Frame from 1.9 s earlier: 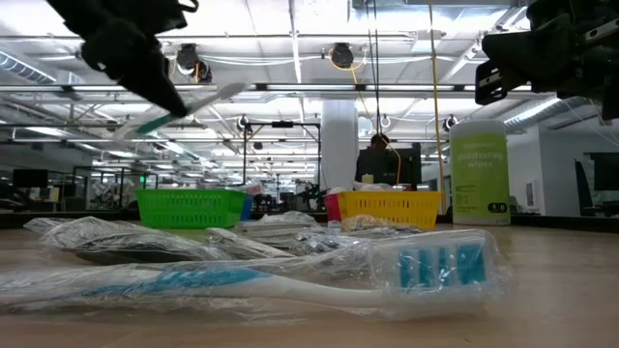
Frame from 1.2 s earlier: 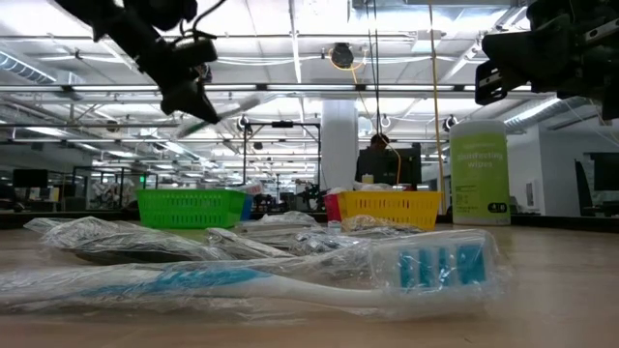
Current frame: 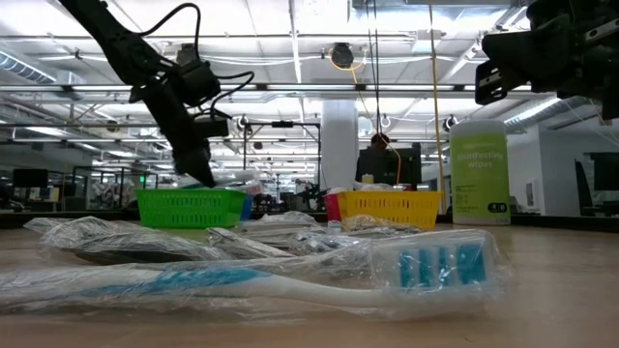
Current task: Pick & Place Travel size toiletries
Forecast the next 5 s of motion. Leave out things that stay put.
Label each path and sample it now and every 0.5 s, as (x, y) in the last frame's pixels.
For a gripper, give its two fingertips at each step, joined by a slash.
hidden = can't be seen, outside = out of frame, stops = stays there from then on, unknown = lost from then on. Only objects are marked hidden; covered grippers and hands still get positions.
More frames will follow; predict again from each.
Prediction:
robot's left gripper: (213, 186)/(213, 188) (220, 187)/(220, 189) (223, 189)/(223, 193) (219, 172)/(222, 181) (253, 103)/(252, 102) (279, 16)/(272, 14) outside outside (289, 137)/(298, 135) (284, 198)/(297, 198) (283, 221)/(295, 225)

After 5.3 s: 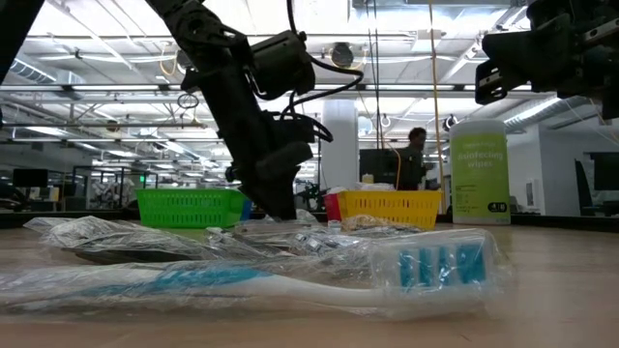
small white plastic-wrapped packet: (289, 219) (296, 189) (280, 147) (230, 125) (196, 152) (194, 166) (189, 180) (188, 184) stops
robot's left gripper: (285, 223)/(293, 225) (297, 208)/(297, 208) (294, 123)/(294, 123) (229, 106)/(229, 106) (192, 163)/(192, 163) (198, 163)/(198, 163) (195, 163)/(201, 163) (194, 171)/(202, 169) (171, 184)/(182, 182) (186, 168)/(196, 166) (146, 167)/(152, 168)

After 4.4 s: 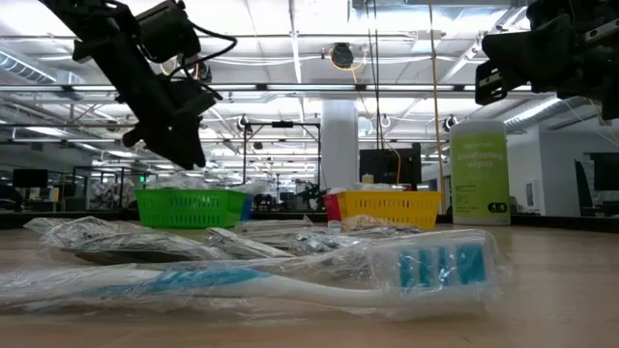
small white plastic-wrapped packet: (180, 183) (184, 184) (189, 186) (195, 187) (199, 189) stops
green plastic basket: (190, 208) (190, 208) (190, 208) (197, 208) (203, 208) stops
robot's left gripper: (195, 170)/(206, 167) (154, 160)/(161, 160) (170, 189)/(174, 190) (231, 175)/(235, 175) (220, 169)/(223, 171) (196, 191)/(198, 193) (192, 207)/(194, 210) (204, 178)/(206, 179) (254, 136)/(255, 135) (238, 109)/(236, 103) (150, 108)/(140, 100)

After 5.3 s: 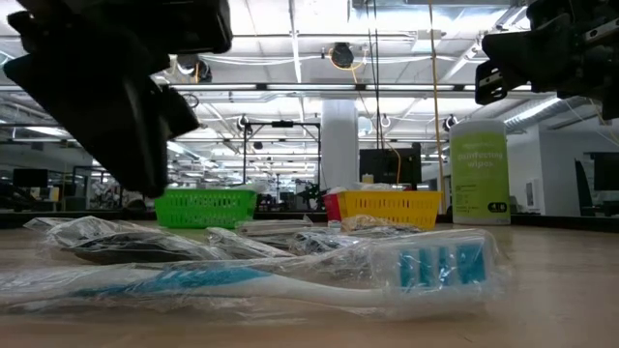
dark round compact in clear wrap: (135, 248) (140, 251) (141, 247) (142, 231) (161, 187) (184, 138) (208, 88) (205, 124) (202, 160) (199, 184) (199, 189)
robot's left gripper: (167, 190)/(154, 182) (181, 233)/(135, 231) (142, 259)/(108, 275) (130, 251)/(113, 261) (147, 210)/(143, 211) (155, 181)/(155, 181) (202, 81)/(202, 81) (208, 98)/(208, 98) (191, 149)/(192, 149) (182, 176)/(182, 176) (185, 181)/(186, 182)

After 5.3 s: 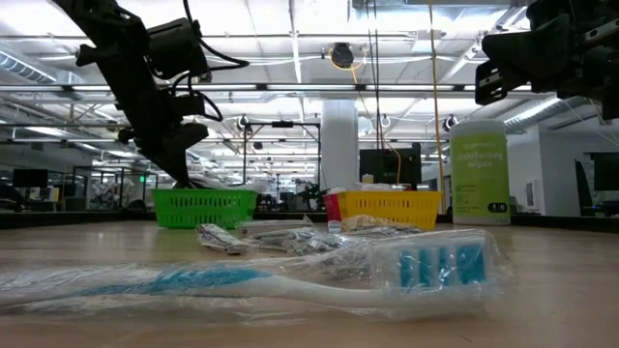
robot's left gripper: (185, 181)/(187, 181) (185, 178)/(197, 181) (214, 146)/(228, 146) (260, 118)/(268, 102) (202, 19)/outside (148, 45)/(127, 22) (139, 52)/(118, 25) (135, 61)/(114, 35) (142, 69)/(128, 48) (146, 54)/(135, 29) (146, 57)/(134, 33)
robot's right gripper: (484, 60)/(484, 60) (485, 60)/(485, 60) (484, 60)/(484, 60) (485, 60)/(485, 60) (484, 60)/(484, 60) (483, 58)/(483, 58) (477, 49)/(477, 49) (479, 28)/(479, 28) (448, 11)/(446, 14) (376, 117)/(377, 127) (394, 214)/(394, 212)

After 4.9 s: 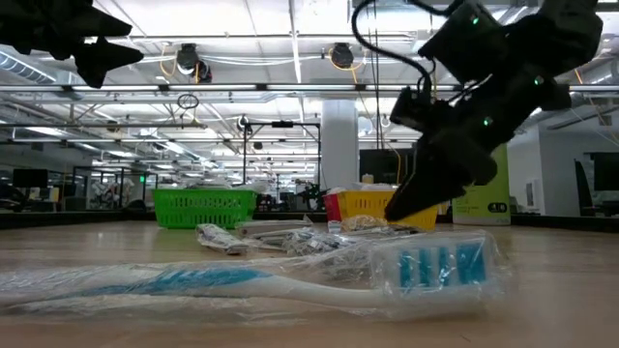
silver-rimmed round compact in clear wrap: (383, 231) (381, 230) (377, 220) (365, 171) (353, 122) (351, 115) (350, 108) (349, 107) (322, 103) (261, 114) (183, 148)
robot's left gripper: (146, 57)/(134, 33) (145, 58)/(134, 34) (146, 67)/(135, 43) (185, 80)/(179, 55) (251, 82)/(249, 46) (317, 97)/(322, 58) (338, 127)/(348, 90) (343, 108)/(346, 88) (334, 83)/(334, 81) (240, 116)/(241, 116) (182, 143)/(183, 143)
robot's right gripper: (391, 203)/(392, 202) (401, 228)/(402, 226) (394, 216)/(394, 216) (360, 133)/(360, 133) (362, 108)/(362, 108) (360, 100)/(360, 100) (359, 91)/(359, 91) (359, 91)/(359, 91) (358, 74)/(359, 76) (409, 48)/(408, 63) (440, 57)/(437, 72)

